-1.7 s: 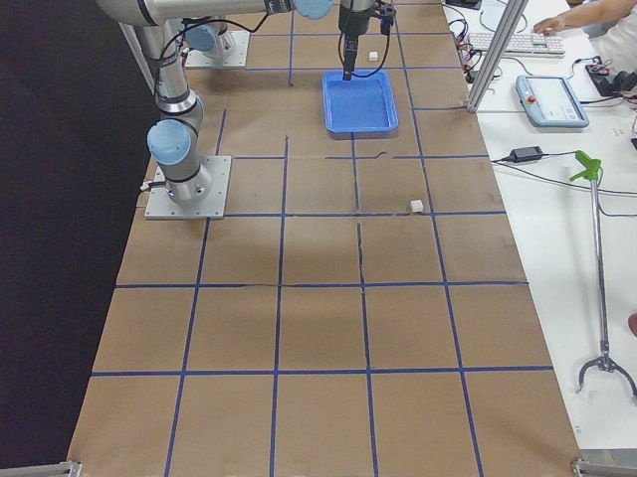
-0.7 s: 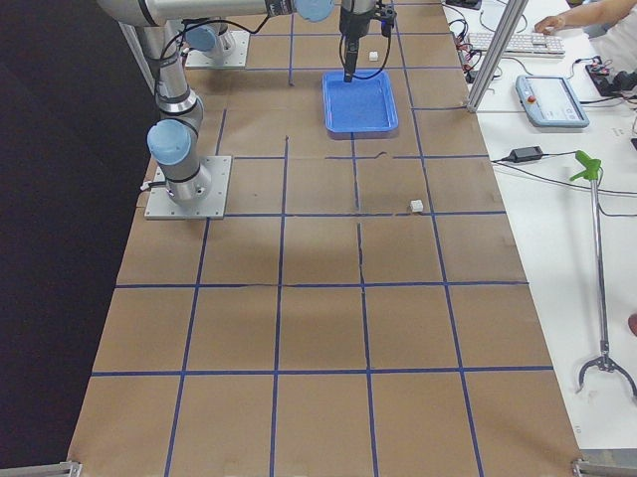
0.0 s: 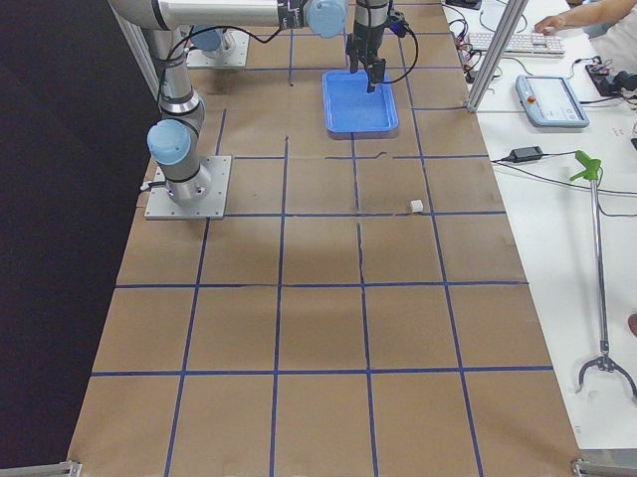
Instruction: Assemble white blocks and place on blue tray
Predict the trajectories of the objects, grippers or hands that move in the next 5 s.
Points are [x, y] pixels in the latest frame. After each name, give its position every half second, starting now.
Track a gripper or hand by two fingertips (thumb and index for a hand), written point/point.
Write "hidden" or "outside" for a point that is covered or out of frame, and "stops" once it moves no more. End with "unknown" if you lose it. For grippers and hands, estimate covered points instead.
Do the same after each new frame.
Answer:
white block: hidden hidden hidden [373, 56] [373, 55] [373, 54] [372, 56] [368, 65] [363, 80] [357, 94] [356, 98]
robot's left gripper: outside outside/[362, 8] [366, 21]/[369, 33] [372, 41]/[374, 53] [372, 51]/[374, 61] [373, 54]/[374, 59] [372, 51]/[370, 56] [370, 65]/[364, 68] [362, 85]/[354, 86] [359, 96]/[351, 97] [363, 99]/[346, 100]
robot's right gripper: [354, 75]/[370, 92] [367, 105]/[395, 117] [404, 144]/[436, 145] [428, 170]/[459, 169] [422, 189]/[451, 188] [409, 198]/[435, 195] [406, 202]/[431, 199] [408, 204]/[428, 202] [413, 203]/[423, 202] [419, 192]/[429, 191] [407, 169]/[418, 170]

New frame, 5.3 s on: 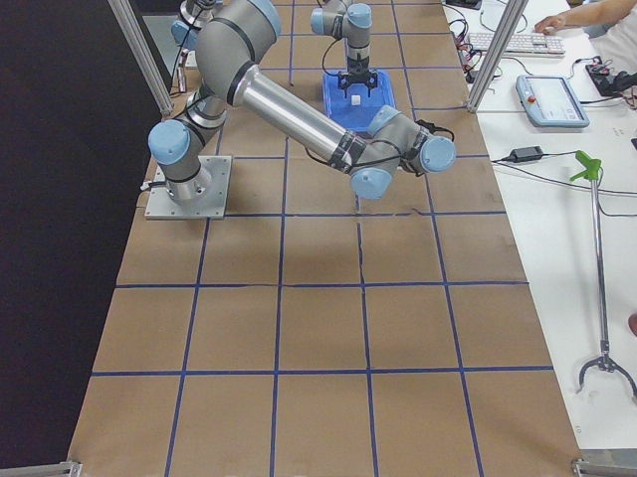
human hand: [544, 33]/[535, 31] [544, 33]/[535, 31] [544, 33]/[535, 31] [544, 33]/[535, 31] [544, 33]/[535, 31] [545, 32]/[536, 30] [547, 30]/[538, 27] [548, 27]/[539, 24] [550, 24]/[541, 21] [549, 21]/[541, 17] [548, 20]/[539, 13]
robot's left gripper: [366, 94]/[345, 95] [363, 57]/[341, 58] [347, 13]/[324, 16] outside outside outside outside outside stops
robot's right gripper: [395, 161]/[406, 162] [380, 146]/[390, 148] [373, 116]/[382, 118] [364, 91]/[373, 92] [358, 96]/[367, 96] [356, 104]/[364, 104] stops

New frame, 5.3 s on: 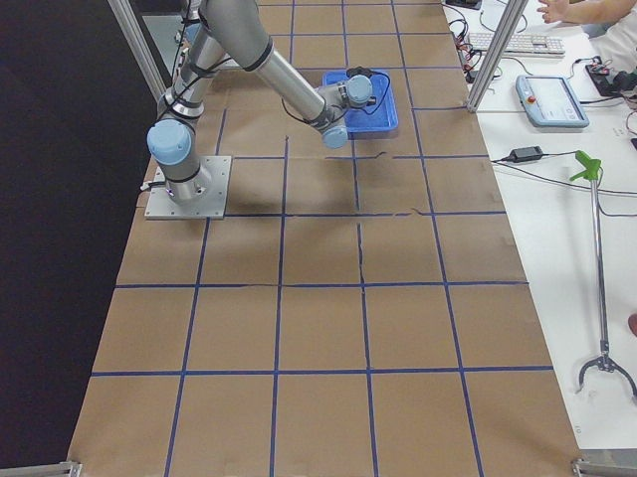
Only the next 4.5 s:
human hand: [546, 20]/[538, 10] [549, 20]/[542, 15] [551, 21]/[545, 19] stops
robot's right gripper: [352, 104]/[360, 104] [352, 103]/[361, 104] [351, 103]/[361, 103] [348, 101]/[362, 102] [350, 92]/[372, 96] [358, 78]/[378, 90] [364, 74]/[381, 90] [369, 70]/[380, 90] [357, 61]/[362, 81] [349, 60]/[352, 80]

